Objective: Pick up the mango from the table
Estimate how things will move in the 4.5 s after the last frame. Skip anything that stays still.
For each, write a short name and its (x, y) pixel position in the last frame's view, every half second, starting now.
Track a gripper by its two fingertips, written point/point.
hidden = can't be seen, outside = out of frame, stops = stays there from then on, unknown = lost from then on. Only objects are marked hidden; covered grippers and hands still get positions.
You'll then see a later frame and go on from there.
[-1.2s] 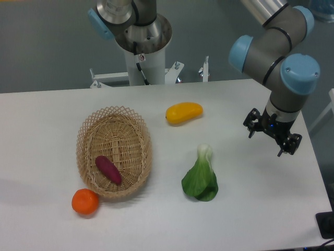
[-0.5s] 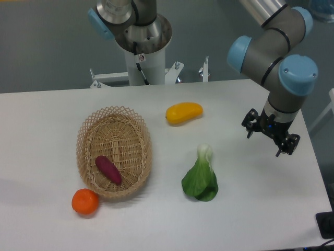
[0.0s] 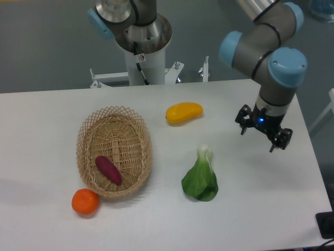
yellow mango: (184, 113) (184, 113) (184, 113) (184, 113) (184, 113) (184, 113) (184, 113) (185, 114) (189, 116) (199, 119)
gripper: (273, 150)/(246, 134) (236, 142)/(213, 126) (206, 141)/(186, 122) (195, 134)/(181, 114) (192, 126)/(180, 104) (188, 124)/(176, 102) (185, 124)/(173, 103) (184, 123)/(174, 105) (185, 122)/(179, 112) (196, 127)/(189, 117)

